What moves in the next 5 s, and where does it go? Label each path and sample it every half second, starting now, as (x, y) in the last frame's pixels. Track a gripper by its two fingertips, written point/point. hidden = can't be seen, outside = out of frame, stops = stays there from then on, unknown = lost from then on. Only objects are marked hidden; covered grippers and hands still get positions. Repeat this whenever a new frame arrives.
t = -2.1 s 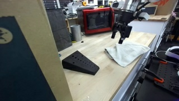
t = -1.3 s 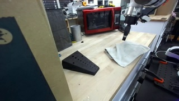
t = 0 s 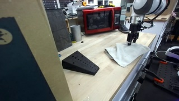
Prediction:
light grey towel: (127, 53) (127, 52) (129, 49) (132, 46) (134, 43) (133, 40) (131, 40) (129, 42) (129, 43) (128, 45) (128, 46)
gripper: (134, 44)/(130, 46) (131, 46)/(129, 47) (130, 45)/(130, 45) (131, 41)/(131, 41) (133, 36)/(133, 36) (130, 32)/(130, 32) (126, 34)/(126, 34) (127, 35)/(127, 35) (127, 35)/(127, 36) (124, 32)/(124, 39) (116, 29)/(116, 35)

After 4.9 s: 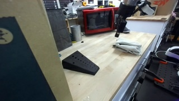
gripper: (116, 29)/(116, 36) (123, 27)/(123, 32) (130, 31)/(132, 34) (128, 37)/(129, 38) (126, 44)/(126, 44) (124, 48)/(124, 48) (120, 50)/(120, 50) (116, 45)/(116, 45) (118, 38)/(118, 38) (123, 40)/(123, 40) (123, 42)/(123, 42)

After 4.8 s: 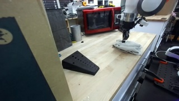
light grey towel: (128, 47) (126, 47) (126, 46) (125, 46) (125, 46) (125, 46) (126, 46) (125, 46) (125, 46) (123, 46) (120, 45)
gripper: (123, 43)/(123, 43) (121, 41)/(121, 41) (120, 41)/(120, 41) (117, 41)/(117, 41) (114, 39)/(114, 40) (110, 45)/(110, 45) (117, 46)/(117, 47) (124, 41)/(124, 41) (128, 42)/(128, 42) (126, 47)/(126, 47) (121, 46)/(121, 46)

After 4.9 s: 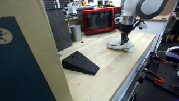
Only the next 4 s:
light grey towel: (121, 45) (115, 44) (111, 46) stops
gripper: (122, 46)/(122, 46) (117, 45)/(117, 45) (109, 47)/(109, 47) (113, 44)/(113, 44) (121, 37)/(121, 37) (128, 28)/(128, 29) (129, 19)/(132, 20) (131, 9)/(131, 7) outside

